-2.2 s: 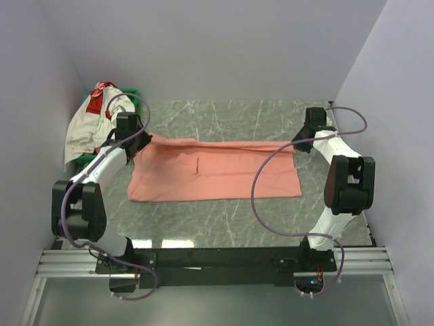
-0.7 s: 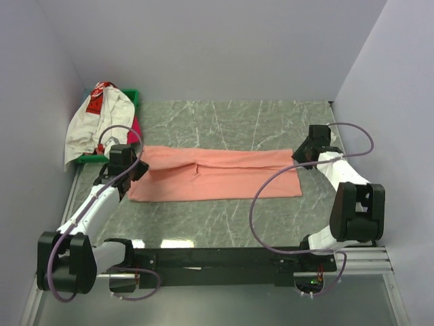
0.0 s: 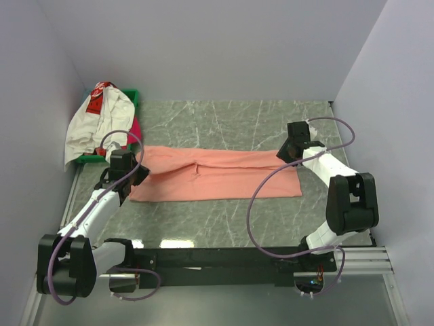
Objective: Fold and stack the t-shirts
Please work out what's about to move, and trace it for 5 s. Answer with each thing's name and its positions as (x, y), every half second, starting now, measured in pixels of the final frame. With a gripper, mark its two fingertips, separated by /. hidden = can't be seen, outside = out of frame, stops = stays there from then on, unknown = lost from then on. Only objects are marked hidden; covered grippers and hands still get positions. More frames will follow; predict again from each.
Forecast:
robot's left gripper: (147, 170)/(148, 170) (148, 170)/(148, 170) (148, 170)/(148, 170) (148, 170)/(148, 170) (148, 175)/(149, 174) (148, 185)/(154, 179) (157, 159)/(160, 155) (177, 165)/(182, 161) (181, 173)/(186, 169) (167, 158)/(173, 154) (167, 170)/(174, 165)
robot's right gripper: (280, 157)/(285, 161) (278, 161)/(284, 165) (280, 169)/(280, 169) (284, 165)/(284, 165) (282, 174)/(286, 176) (248, 156)/(253, 158) (237, 154)/(242, 154) (240, 157)/(245, 158) (239, 157)/(244, 157) stops

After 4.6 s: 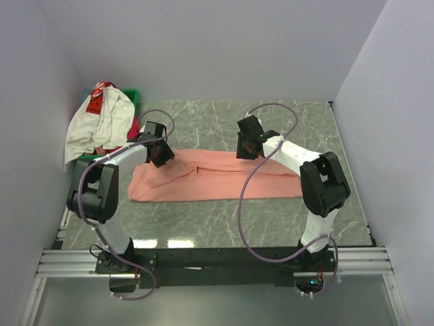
robot's left gripper: (166, 162)/(172, 158) (168, 172)/(175, 167) (172, 172)/(178, 168) (175, 186)/(181, 182) (174, 188)/(183, 183) (173, 167)/(179, 163) (188, 183)/(192, 182) (169, 174)/(180, 164) (178, 151)/(189, 145) (208, 121)/(222, 119) (193, 105)/(205, 100)
robot's right gripper: (238, 157)/(243, 157) (237, 156)/(241, 157) (235, 155)/(240, 156) (234, 156)/(238, 156) (231, 157)/(235, 157) (241, 155)/(245, 156) (250, 155)/(254, 156) (263, 158)/(271, 160) (260, 173)/(268, 176) (202, 198)/(211, 200) (219, 171)/(229, 173)

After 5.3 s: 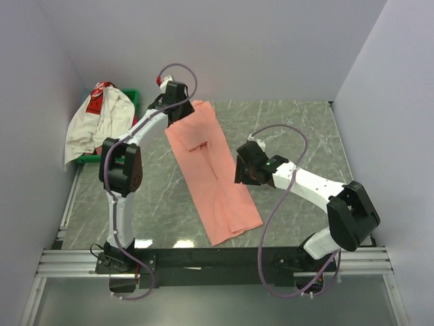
salmon pink t-shirt: (212, 173) (212, 173) (200, 163) (196, 162) (193, 163) (194, 169) (194, 173) stops
robot's left gripper: (183, 114)/(191, 110) (181, 126)/(189, 123) (177, 112)/(188, 103) (178, 92)/(190, 83) (184, 142)/(194, 136) (164, 165)/(175, 159) (169, 190)/(176, 186) (169, 209)/(173, 207) (170, 220)/(173, 218) stops
robot's right gripper: (236, 180)/(247, 181) (237, 196)/(248, 195) (212, 205)/(222, 205) (189, 201)/(199, 203) (208, 216)/(217, 217) (202, 230)/(212, 229) (217, 230)/(226, 229) (216, 233)/(222, 231) (193, 238)/(200, 235) (198, 236)/(199, 236) (222, 228)/(222, 228)

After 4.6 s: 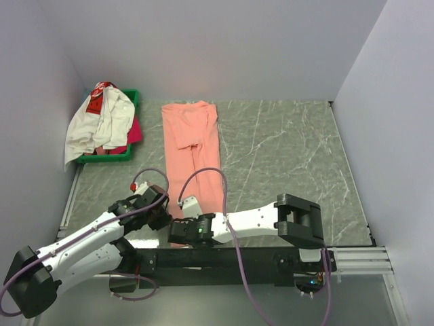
robot's left gripper: (170, 222)/(173, 220) (172, 222)/(175, 220) (174, 222)/(177, 220) (193, 214)/(198, 212) (217, 226)/(220, 224) (232, 226)/(236, 224) (230, 228)/(235, 226) (223, 230)/(223, 230) (198, 217)/(198, 217) (184, 226)/(189, 223) (170, 235)/(176, 232)
robot's right gripper: (201, 235)/(201, 235) (228, 228)/(228, 228) (240, 222)/(240, 222) (232, 217)/(232, 217) (228, 219)/(228, 219) (228, 222)/(228, 222) (230, 224)/(230, 224) (229, 225)/(229, 225) (217, 233)/(217, 233) (202, 239)/(210, 235) (231, 229)/(240, 228)

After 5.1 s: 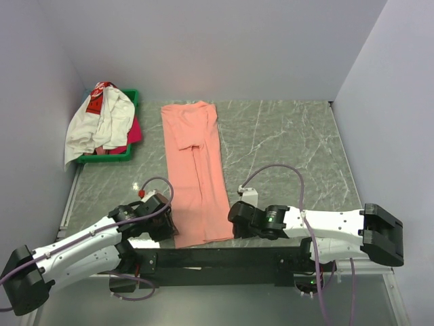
salmon pink t-shirt: (196, 174) (196, 174) (196, 174) (195, 170) (194, 165) (194, 157) (193, 153) stops
robot's left gripper: (170, 236)/(178, 232) (172, 242)/(181, 238) (180, 243)/(180, 243) (180, 248)/(180, 248) (184, 207)/(184, 207) (179, 176)/(179, 176) (173, 165)/(173, 165) (167, 161)/(174, 153) (187, 166)/(190, 164) (198, 186)/(200, 184) (205, 188)/(209, 186)
robot's right gripper: (234, 231)/(242, 230) (228, 235)/(237, 234) (232, 236)/(232, 236) (236, 243)/(236, 243) (222, 198)/(222, 198) (217, 163)/(217, 163) (216, 154)/(216, 154) (216, 151)/(224, 151) (212, 175)/(219, 175) (220, 189)/(225, 190) (226, 189)/(233, 190)

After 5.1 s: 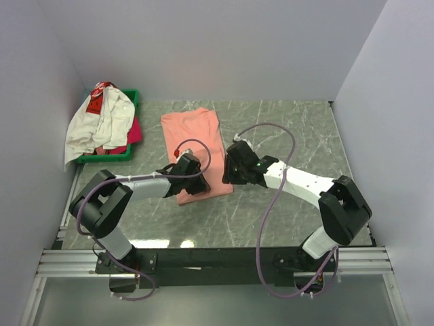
salmon pink t-shirt: (197, 155) (195, 164) (194, 173) (195, 175) (197, 174) (198, 173) (199, 173) (199, 173) (199, 173) (199, 173) (202, 177)
robot's left gripper: (205, 190)/(209, 188) (197, 209)/(201, 207) (187, 188)/(191, 186) (177, 180)/(178, 179) (179, 177)/(180, 176) (179, 177)/(181, 176) (160, 175)/(169, 167) (166, 213)/(173, 206) (163, 224)/(170, 216) (169, 222)/(174, 216) (177, 220)/(177, 220)
robot's right gripper: (223, 180)/(231, 181) (210, 179)/(217, 179) (205, 182)/(211, 182) (190, 181)/(196, 181) (207, 177)/(211, 180) (220, 174)/(222, 178) (231, 172)/(236, 176) (228, 214)/(235, 217) (224, 218)/(231, 221) (223, 217)/(226, 218) (229, 216)/(229, 216)

